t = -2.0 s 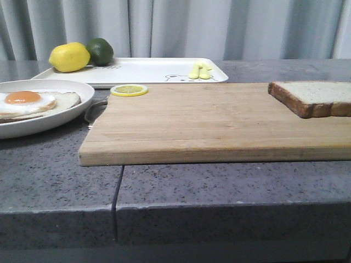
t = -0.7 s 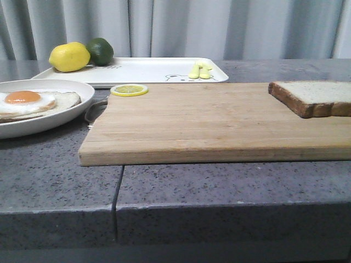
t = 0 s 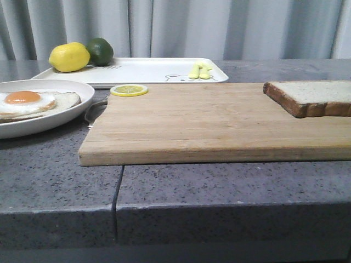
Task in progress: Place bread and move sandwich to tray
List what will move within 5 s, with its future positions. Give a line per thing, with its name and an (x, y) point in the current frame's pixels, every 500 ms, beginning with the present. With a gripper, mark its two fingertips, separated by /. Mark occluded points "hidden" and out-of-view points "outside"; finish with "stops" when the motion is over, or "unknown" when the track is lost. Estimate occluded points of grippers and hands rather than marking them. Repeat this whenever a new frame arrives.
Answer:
white bread slice with brown crust: (312, 98) (312, 97) (285, 18) (182, 18) (70, 27) (32, 61) (29, 74) (29, 79) (36, 83) (40, 84) (41, 84)
robot's right gripper: outside outside outside outside (120, 2)/(127, 11) (65, 42)/(72, 50) (63, 61)/(68, 69) (61, 68)/(67, 76) (50, 62)/(74, 87) (57, 54)/(84, 80) outside

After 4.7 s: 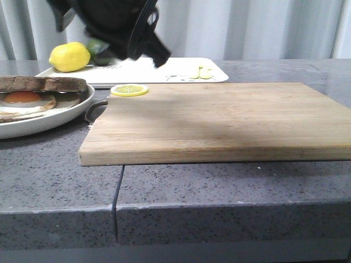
robot's right gripper: (69, 30)/(98, 55) outside outside outside outside stops

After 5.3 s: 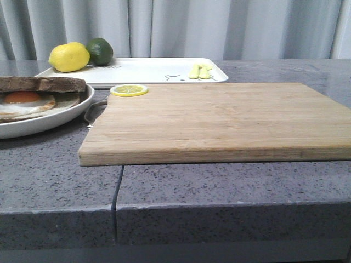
white bread slice with brown crust: (41, 84) (38, 86) (39, 79) (48, 39) (75, 10) (108, 6) (125, 26) (139, 43) (139, 52) stops
round white plate: (36, 108) (33, 109) (34, 103) (45, 64) (71, 33) (103, 25) (120, 43) (134, 60) (135, 67) stops
fried egg: (24, 103) (20, 104) (22, 96) (36, 57) (68, 26) (104, 19) (121, 38) (134, 55) (134, 64) stops
white bread slice with brown crust: (34, 108) (31, 109) (33, 103) (45, 64) (74, 32) (108, 23) (124, 42) (138, 59) (137, 67) stops
robot's left gripper: outside outside outside outside outside (65, 27)/(66, 26) (94, 48)/(95, 47) (97, 59)/(97, 59) (97, 72)/(97, 71) (96, 70)/(97, 70) (95, 71)/(98, 68)

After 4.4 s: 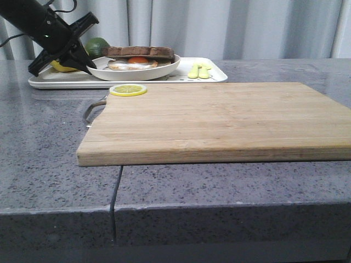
robot's left gripper: (96, 71)/(97, 71) (96, 70)/(97, 69) (93, 74)/(103, 65) (82, 23)/(93, 16) outside outside outside outside outside outside outside

